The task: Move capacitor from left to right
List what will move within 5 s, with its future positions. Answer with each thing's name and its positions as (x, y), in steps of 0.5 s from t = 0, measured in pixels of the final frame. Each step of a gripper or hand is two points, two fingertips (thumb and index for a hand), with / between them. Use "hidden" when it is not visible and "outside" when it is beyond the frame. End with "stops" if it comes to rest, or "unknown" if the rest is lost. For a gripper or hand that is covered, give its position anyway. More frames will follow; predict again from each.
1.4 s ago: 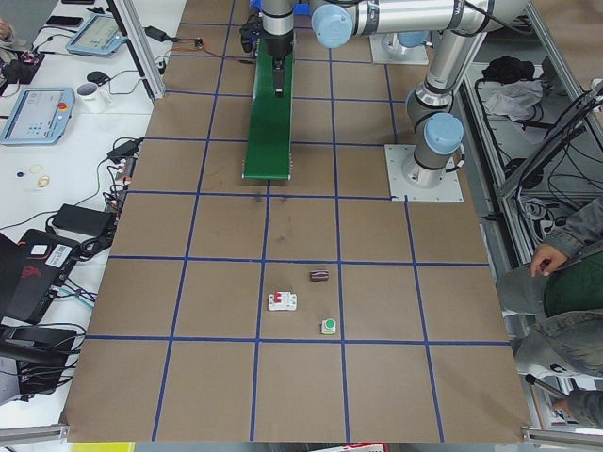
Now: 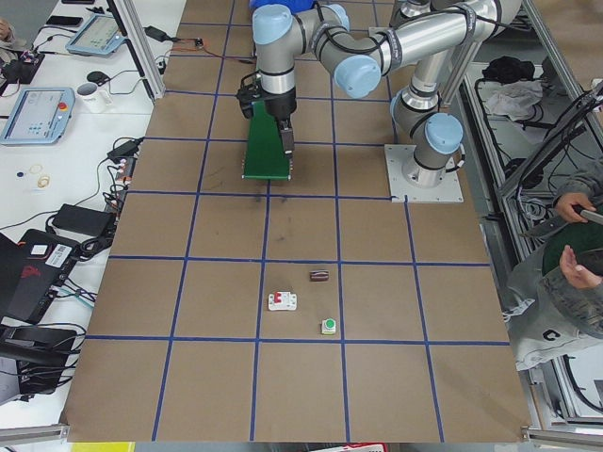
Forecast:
dark brown cylindrical capacitor: (319, 276) (319, 276) (319, 276) (319, 276) (319, 276) (319, 276) (320, 277) (320, 278) (320, 279) (316, 268) (311, 256)
human hand on the left: (594, 210)/(585, 222) (596, 231)/(583, 241) (597, 252)/(582, 260) (598, 267)/(580, 273) (596, 267)/(579, 273) (595, 267)/(578, 273) (584, 261)/(570, 266) (571, 253)/(561, 257) (558, 245)/(551, 248) (553, 250)/(547, 252) (549, 256)/(543, 259)
human hand on the right: (579, 267)/(566, 247) (581, 280)/(577, 277) (584, 292)/(588, 308) (588, 301)/(596, 328) (593, 302)/(596, 324) (599, 303)/(597, 320) (593, 325)/(592, 338) (585, 352)/(586, 362) (577, 379)/(580, 385) (568, 387)/(571, 393) (560, 392)/(561, 398)
robot's left gripper: (290, 162)/(284, 141) (308, 215)/(306, 190) (314, 262)/(315, 236) (317, 287)/(318, 262) (316, 284)/(316, 260) (317, 286)/(316, 263) (317, 286)/(317, 267) (316, 287)/(316, 270) (316, 287)/(315, 272) (317, 286)/(316, 276) (322, 286)/(321, 277)

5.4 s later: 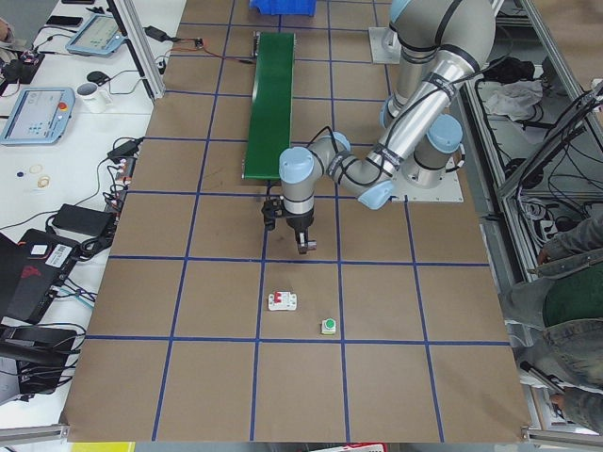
dark brown cylindrical capacitor: (307, 246) (300, 215) (292, 184) (284, 154) (278, 149) (272, 144) (268, 147) (264, 151) (262, 149) (262, 141) (263, 134)
robot's left gripper: (303, 253)/(302, 245) (285, 205)/(285, 198) (281, 182)/(281, 176) (281, 161)/(282, 155) (277, 148)/(278, 142) (268, 149)/(269, 142) (263, 154)/(264, 147) (261, 157)/(262, 150) (257, 153)/(258, 146) (254, 154)/(256, 138) (235, 134)/(238, 116)

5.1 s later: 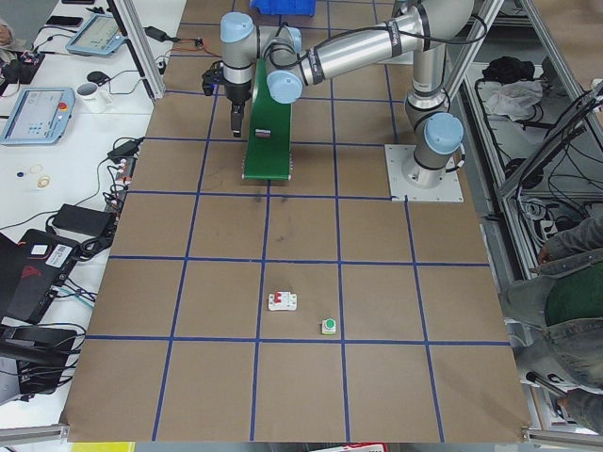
dark brown cylindrical capacitor: (263, 133) (264, 125) (264, 117) (265, 109) (265, 102) (266, 95) (267, 87) (268, 80) (268, 74) (269, 68) (269, 62)
human hand on the right: (560, 398)/(560, 405) outside outside outside (492, 154)/(495, 160) (483, 132)/(486, 137) (467, 93)/(471, 97) outside outside outside outside
robot's left gripper: (234, 132)/(236, 114) (234, 116)/(236, 98) (251, 97)/(252, 78) (257, 89)/(257, 68) (258, 85)/(258, 63) (268, 88)/(267, 67) (275, 88)/(274, 68) stops
robot's right gripper: outside outside (283, 7)/outside (281, 25)/(282, 18) (280, 30)/(281, 24) (279, 33)/(280, 27) (278, 34)/(279, 29) (279, 36)/(280, 31) (279, 38)/(281, 32) stops

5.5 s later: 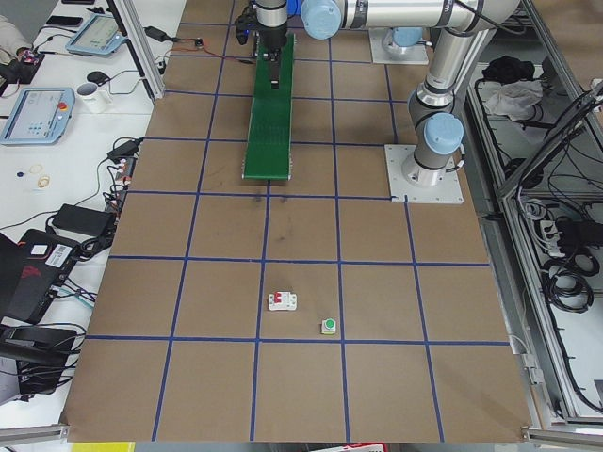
robot's right gripper: (275, 43)/(277, 38) (274, 43)/(276, 38) (272, 45)/(274, 40) (273, 45)/(274, 43) (270, 33)/(270, 30) (273, 3)/outside outside outside outside outside outside

